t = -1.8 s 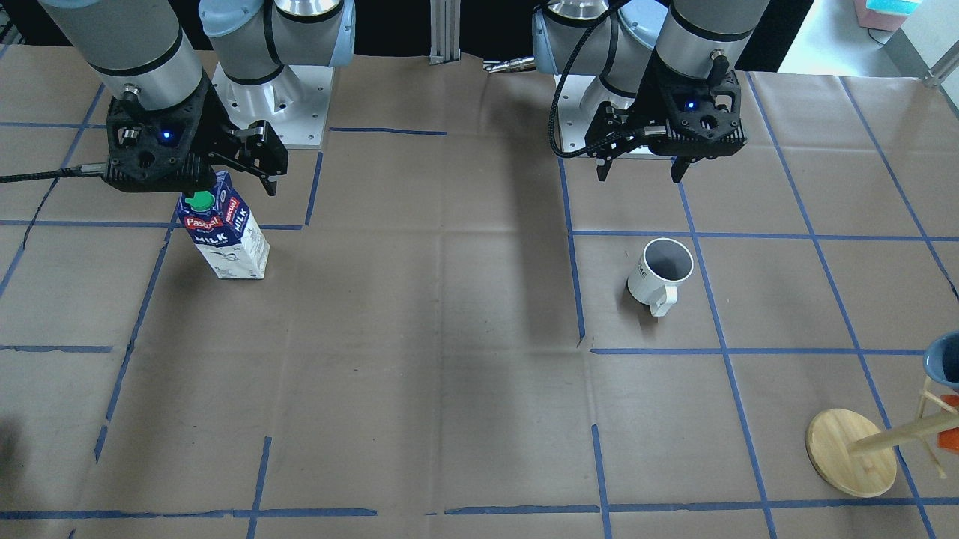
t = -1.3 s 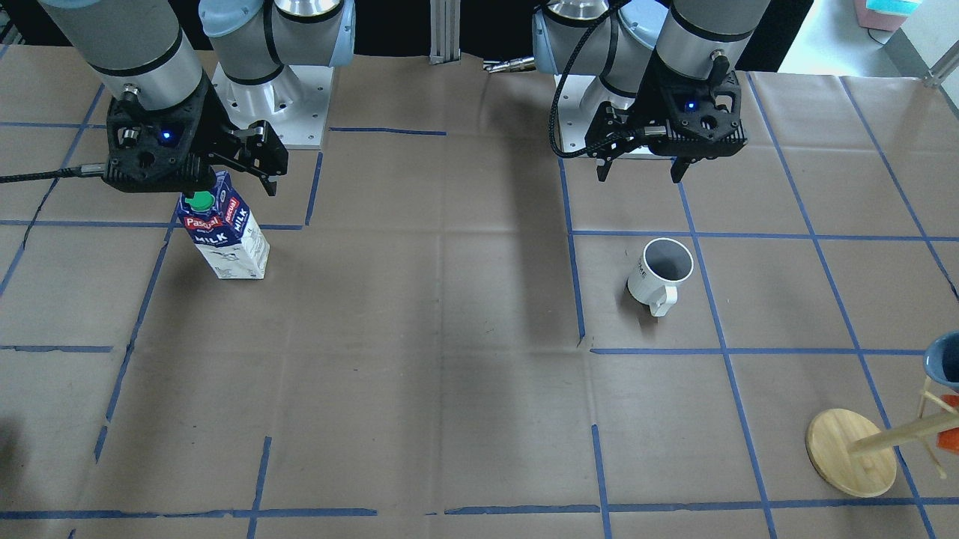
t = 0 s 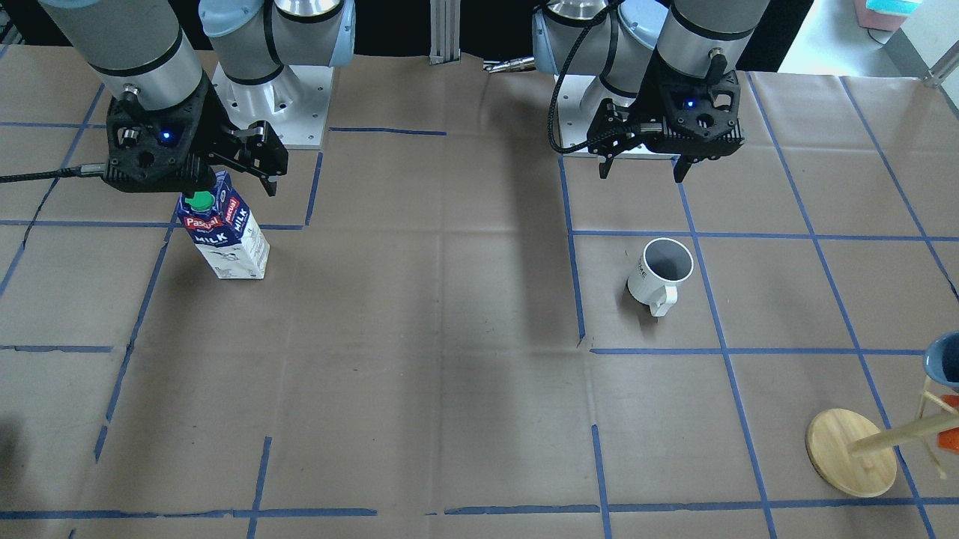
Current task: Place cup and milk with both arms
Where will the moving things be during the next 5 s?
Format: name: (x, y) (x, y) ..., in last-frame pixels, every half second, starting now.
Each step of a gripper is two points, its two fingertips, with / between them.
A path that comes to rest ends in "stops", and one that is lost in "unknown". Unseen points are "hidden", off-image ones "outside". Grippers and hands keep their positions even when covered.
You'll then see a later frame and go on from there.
white mug: (661, 275) (661, 275) (661, 275) (661, 275) (661, 275) (661, 275) (658, 278) (641, 294) (623, 310) (568, 359) (493, 426)
robot's left gripper: (674, 175)/(606, 170) (687, 176)/(624, 173) (726, 203)/(669, 203) (731, 234)/(678, 233) (726, 255)/(675, 253) (720, 270)/(670, 266) (708, 270)/(662, 265) (685, 269)/(679, 269) (668, 291)/(666, 290) (594, 362)/(592, 362) (529, 424)/(527, 423)
robot's right gripper: (270, 191)/(195, 191) (270, 189)/(194, 189) (270, 187)/(194, 186) (269, 189)/(192, 189) (271, 191)/(196, 188) (264, 192)/(190, 186) (261, 187)/(187, 180) (260, 178)/(186, 171) (264, 181)/(191, 174) stops

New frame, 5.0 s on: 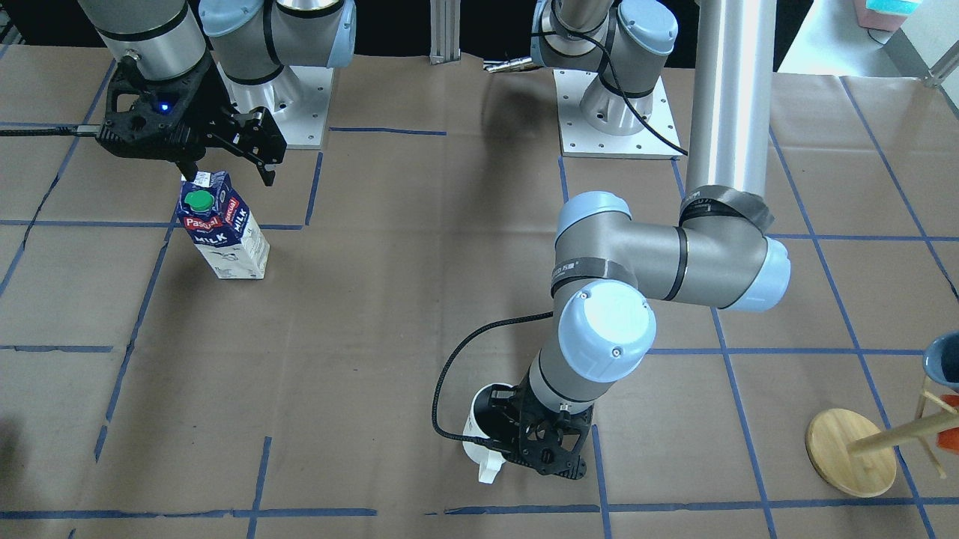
white mug: (491, 427) (479, 434) (475, 439) (477, 445) stops
blue and white milk carton: (225, 229) (225, 229) (225, 229) (225, 229) (225, 229) (225, 229) (225, 229) (220, 232) (214, 235) (208, 239) (175, 257)
robot's left gripper: (529, 424)/(527, 424) (509, 438)/(507, 437) (507, 441)/(504, 440) (530, 444)/(483, 429) (568, 397)/(502, 378) (633, 273)/(560, 257) (649, 184)/(580, 170) (648, 170)/(581, 158) (654, 175)/(589, 164) (662, 195)/(594, 184) (672, 199)/(602, 190)
robot's right gripper: (268, 182)/(196, 176) (267, 183)/(196, 177) (263, 184)/(191, 178) (248, 184)/(174, 180) (183, 172)/(111, 168) (197, 169)/(130, 163) (214, 194)/(151, 188) (231, 208)/(173, 203) (226, 214)/(186, 211) (213, 217)/(179, 214) (170, 225)/(129, 222)

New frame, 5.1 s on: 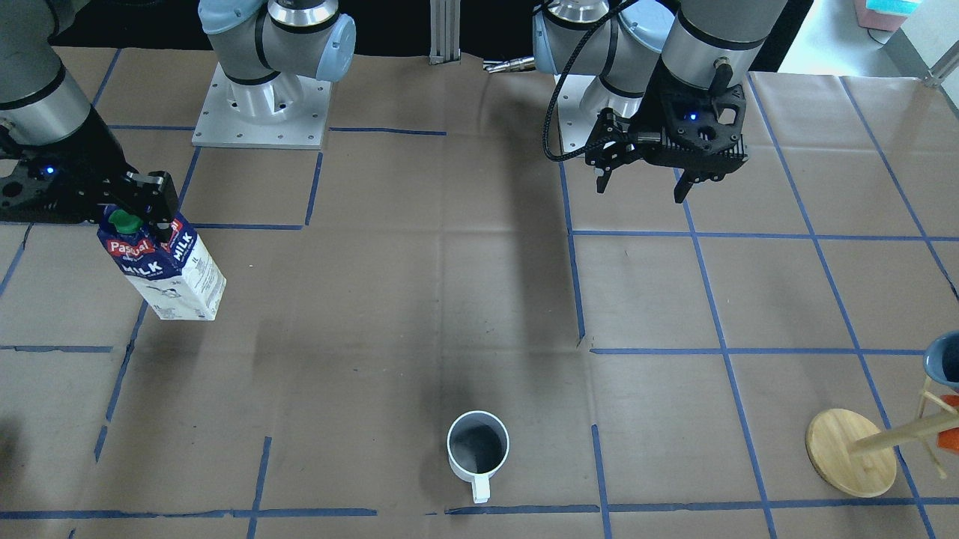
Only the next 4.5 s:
blue and white milk carton: (163, 264) (272, 340) (380, 417) (409, 436) stops
robot's right gripper: (165, 238)/(121, 236) (230, 339)/(181, 342) (386, 421)/(340, 423) (431, 427)/(389, 428) (435, 433)/(373, 433) (417, 402)/(341, 401) (352, 300)/(275, 302) (291, 222)/(215, 220) (281, 188)/(208, 184) (277, 178)/(203, 173)

